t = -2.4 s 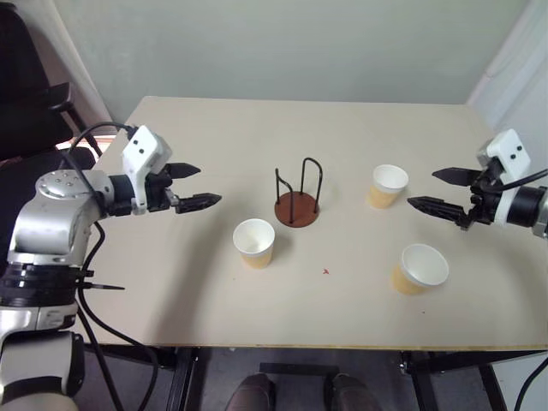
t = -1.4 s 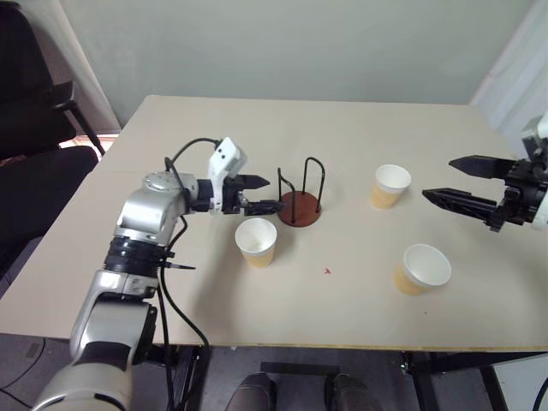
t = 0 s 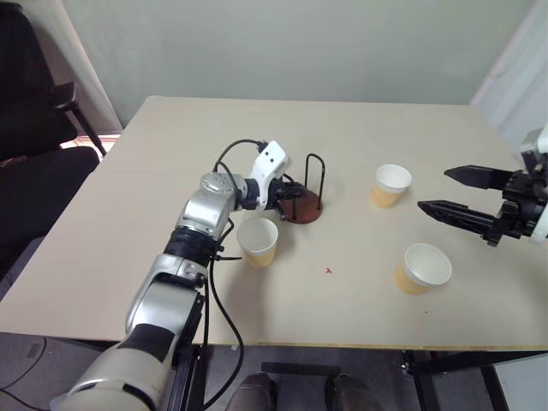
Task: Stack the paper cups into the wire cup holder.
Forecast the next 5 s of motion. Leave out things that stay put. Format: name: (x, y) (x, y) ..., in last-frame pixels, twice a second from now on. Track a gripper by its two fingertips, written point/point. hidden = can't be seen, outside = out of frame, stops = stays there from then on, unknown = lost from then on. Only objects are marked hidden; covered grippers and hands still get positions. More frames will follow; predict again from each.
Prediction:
wire cup holder with wooden base: (301, 193) (335, 224) (349, 254) (346, 254) (345, 254) stops
white and tan paper cup: (389, 186) (389, 186) (389, 186) (389, 186) (389, 186) (389, 186) (382, 177) (372, 163) (360, 196) (342, 242) (342, 242)
left gripper: (304, 187)/(306, 192) (339, 219)/(339, 223) (350, 245)/(350, 257) (338, 230)/(341, 267) (317, 201)/(324, 238) (297, 173)/(307, 209) (293, 176)/(300, 213) (292, 192)/(295, 230) (289, 191)/(293, 229) (273, 199)/(275, 238) (256, 228)/(246, 268)
right gripper: (444, 173)/(417, 203) (462, 178)/(438, 217) (448, 177)/(426, 219) (426, 163)/(406, 203) (406, 173)/(394, 205) (387, 182)/(382, 208) (380, 183)/(374, 200) (377, 173)/(366, 190) (365, 210)/(361, 223) (336, 213)/(346, 241) (351, 194)/(354, 223)

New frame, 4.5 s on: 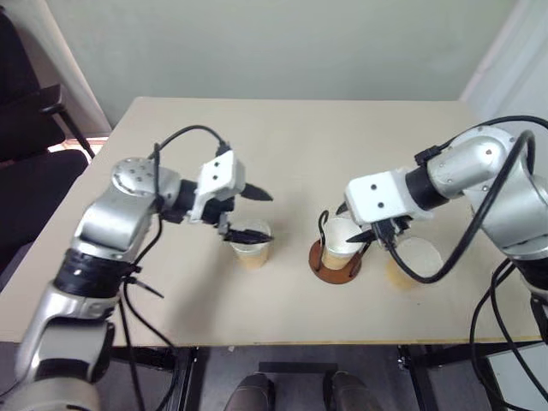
white and tan paper cup: (254, 242) (254, 242) (246, 242) (245, 235) (308, 186) (343, 209) (355, 226) (352, 240) stops
white and tan paper cup: (421, 269) (421, 269) (421, 269) (421, 269) (421, 269) (421, 269) (421, 269) (421, 269) (421, 269) (422, 268) (428, 246)
left gripper: (273, 199)/(275, 238) (256, 228)/(246, 268) (251, 243)/(242, 268) (248, 247)/(247, 255) (302, 192)/(307, 211) (336, 210)/(338, 229) (348, 228)/(346, 246) (384, 197)/(349, 240) (336, 189)/(315, 232) (321, 192)/(306, 235) (286, 195)/(275, 236)
right gripper: (336, 213)/(346, 241) (351, 194)/(354, 223) (367, 193)/(366, 221) (373, 196)/(372, 225) (395, 203)/(390, 232) (413, 209)/(404, 239) (420, 219)/(410, 248) (426, 246)/(417, 273) (428, 271)/(420, 295) (414, 272)/(408, 282) (430, 252)/(421, 261)

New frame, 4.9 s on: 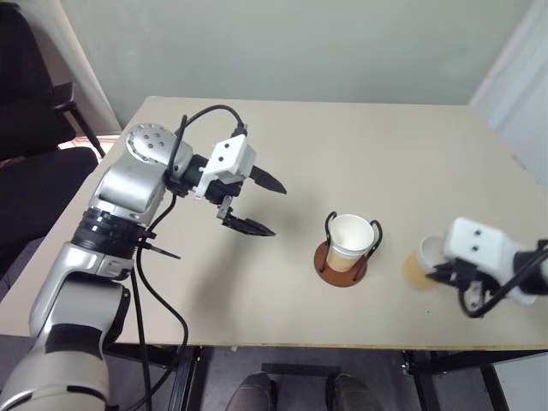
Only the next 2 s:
white and tan paper cup: (433, 262) (407, 181) (371, 207) (354, 227) (351, 240)
right gripper: (433, 267)/(426, 275) (417, 189)/(405, 205) (377, 215)/(372, 228) (360, 215)/(359, 235) (380, 169)/(376, 212)

